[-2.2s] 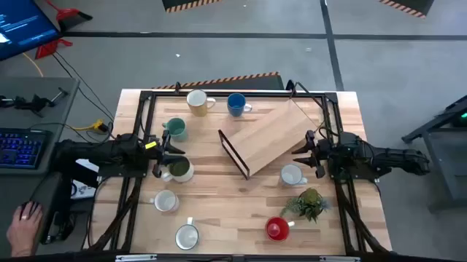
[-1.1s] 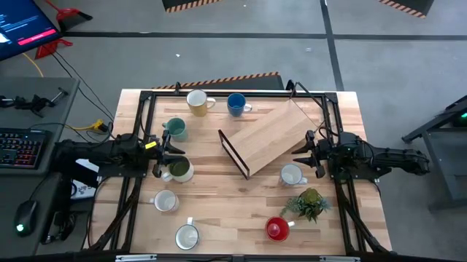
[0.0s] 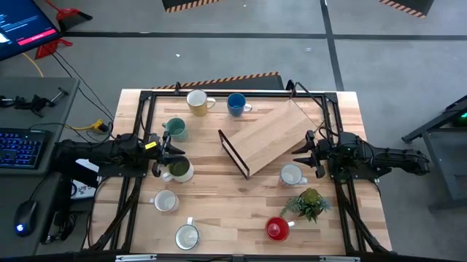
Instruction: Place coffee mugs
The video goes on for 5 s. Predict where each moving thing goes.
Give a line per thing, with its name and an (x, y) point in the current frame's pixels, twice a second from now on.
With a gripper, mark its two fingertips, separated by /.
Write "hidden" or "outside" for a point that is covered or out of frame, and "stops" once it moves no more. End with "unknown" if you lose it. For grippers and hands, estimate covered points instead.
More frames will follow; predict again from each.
robot's left gripper: (185, 154)/(184, 157) (180, 140)/(180, 144) (179, 138)/(179, 141) (180, 136)/(179, 139) (172, 125)/(171, 129) (175, 127)/(175, 130) stops
robot's right gripper: (293, 159)/(291, 154) (294, 153)/(293, 148) (294, 150)/(293, 145) (294, 148)/(293, 143) (300, 133)/(300, 128) (305, 128)/(306, 124) (296, 148)/(297, 143) (294, 160)/(296, 156) (294, 165)/(296, 160) (291, 168)/(293, 163) (288, 170)/(289, 165)

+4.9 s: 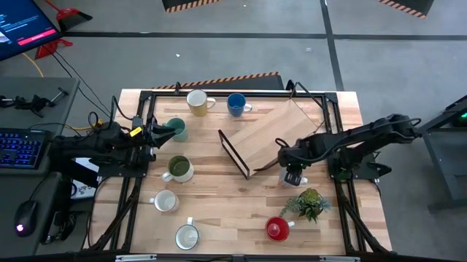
light blue mug: (292, 175) (292, 175) (290, 167) (289, 156) (280, 152) (265, 155) (260, 157) (258, 160) stops
robot's right gripper: (289, 170)/(290, 165) (286, 172)/(288, 167) (288, 170)/(289, 170) (295, 155)/(295, 155) (277, 142)/(277, 142) (263, 146)/(263, 146) (260, 150)/(260, 150) stops

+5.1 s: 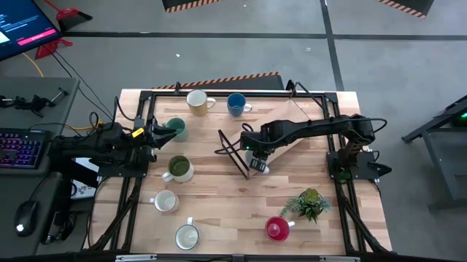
robot's left gripper: (177, 131)/(177, 134) (177, 131)/(177, 134) (177, 131)/(177, 134) (177, 131)/(177, 134) (177, 130)/(177, 134) (177, 131)/(177, 134) (175, 121)/(176, 124) (172, 111)/(174, 114) (173, 103)/(175, 106) (176, 112)/(179, 115) (173, 126)/(176, 127)
robot's right gripper: (258, 153)/(259, 150) (257, 153)/(259, 148) (254, 147)/(256, 141) (280, 143)/(281, 136) (301, 152)/(303, 147) (291, 161)/(292, 156) (289, 152)/(289, 146) stops

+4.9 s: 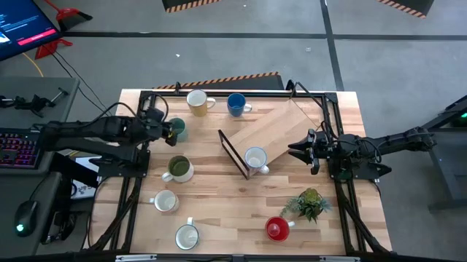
teal green mug: (176, 130) (176, 130) (176, 130) (176, 130) (176, 130) (176, 130) (179, 128) (188, 121) (207, 110) (226, 112) (235, 126)
robot's left gripper: (172, 124)/(175, 125) (177, 130)/(180, 131) (182, 131)/(185, 133) (182, 129)/(184, 131) (182, 132)/(185, 134) (184, 133)/(186, 134) (186, 136)/(186, 136) (193, 126)/(193, 126) (210, 106)/(210, 106) (235, 111)/(235, 111) (240, 130)/(241, 130)

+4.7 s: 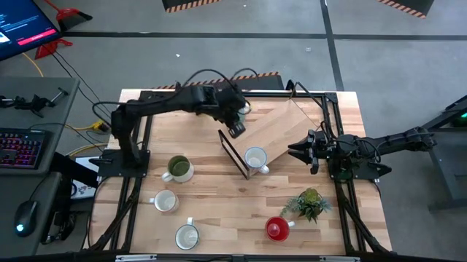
teal green mug: (233, 119) (236, 132) (237, 136) (237, 138) stops
robot's left gripper: (238, 120)/(238, 120) (242, 136)/(242, 136) (242, 140)/(242, 140) (243, 144)/(243, 144) stops

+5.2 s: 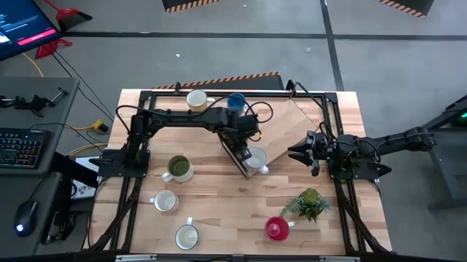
robot's left gripper: (241, 146)/(242, 148) (240, 145)/(242, 148) (243, 139)/(245, 142) (224, 137)/(224, 140) (198, 125)/(198, 128) (177, 124)/(178, 127) (177, 128)/(178, 131) (189, 131)/(190, 133) stops
robot's right gripper: (288, 155)/(288, 150) (288, 155)/(288, 150) (288, 155)/(288, 150) (288, 155)/(288, 150) (288, 147)/(289, 142) (291, 135)/(292, 131) (295, 126)/(297, 123) (304, 112)/(306, 109) (312, 65)/(319, 63) (283, 40)/(289, 37) (255, 44)/(259, 41)

